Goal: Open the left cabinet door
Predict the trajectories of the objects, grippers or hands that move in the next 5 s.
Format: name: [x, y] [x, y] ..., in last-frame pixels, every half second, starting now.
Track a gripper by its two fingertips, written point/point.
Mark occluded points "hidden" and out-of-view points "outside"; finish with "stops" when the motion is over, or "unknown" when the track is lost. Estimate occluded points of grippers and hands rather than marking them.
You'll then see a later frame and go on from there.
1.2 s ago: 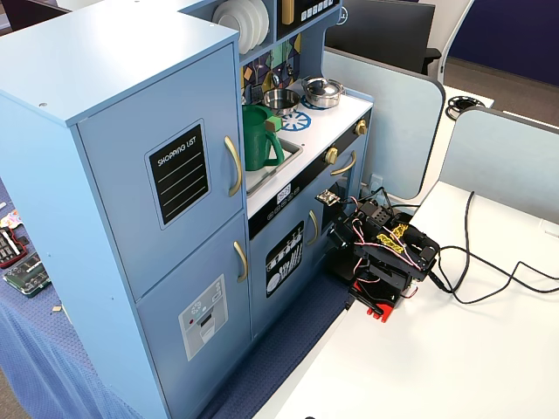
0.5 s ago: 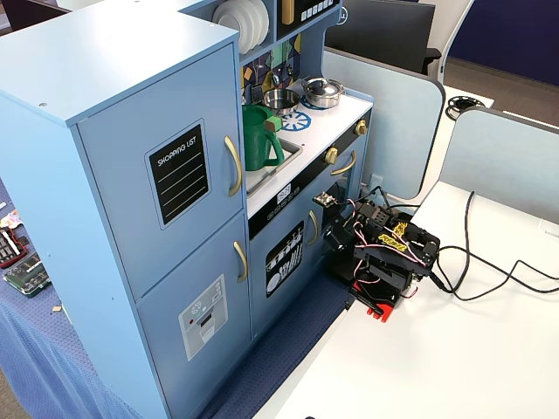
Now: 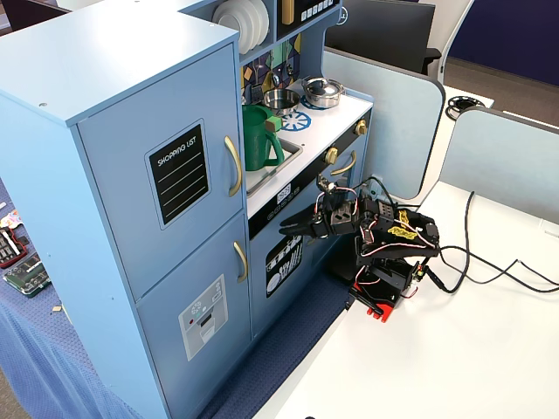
blue cabinet door with shopping list: [171, 166] [171, 166] [171, 166] [176, 169] [189, 178] [192, 181] [195, 184] [203, 194] [205, 204] stops
gripper: [282, 222]/[282, 223] [268, 188]/[268, 192] [252, 167]/[252, 174] [238, 180]/[239, 187] [258, 198]/[260, 203] [290, 179]/[291, 183] [279, 164]/[278, 167] [266, 204]/[267, 206] [260, 192]/[260, 193] [282, 183]/[282, 184] [313, 219]/[313, 219]

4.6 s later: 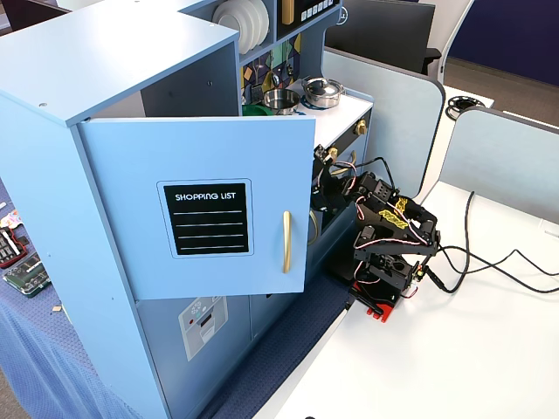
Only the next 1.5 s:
gripper: [290, 189]/[289, 189] [313, 224]/[313, 224] [317, 237]/[317, 237] [324, 239]/[323, 239]

